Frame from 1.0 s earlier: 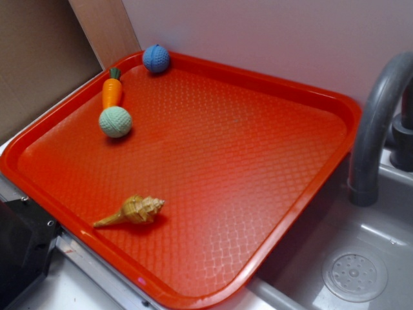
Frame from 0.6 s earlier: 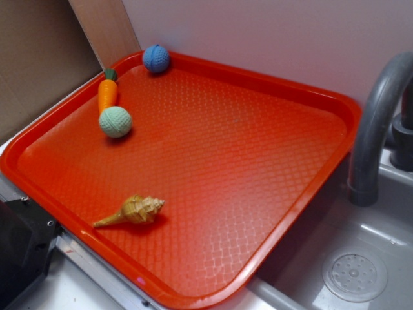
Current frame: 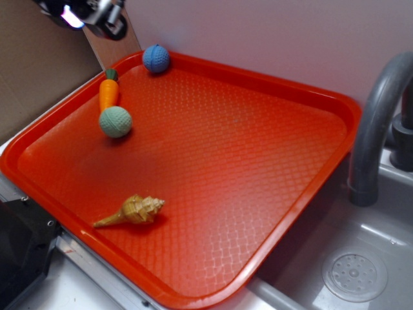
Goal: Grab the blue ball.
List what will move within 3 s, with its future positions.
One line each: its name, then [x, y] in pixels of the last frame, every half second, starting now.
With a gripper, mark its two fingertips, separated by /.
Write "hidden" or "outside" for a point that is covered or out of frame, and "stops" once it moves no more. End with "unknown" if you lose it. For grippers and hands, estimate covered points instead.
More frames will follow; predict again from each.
blue ball: [156, 59] [156, 59] [155, 60] [153, 59] [150, 57] [95, 19] [66, 1]
robot's right gripper: [80, 21]/[114, 27] [132, 43]/[162, 48] [142, 51]/[171, 59] [141, 55]/[166, 64] [139, 50]/[158, 58] [88, 16]/[106, 20] outside/[78, 0]

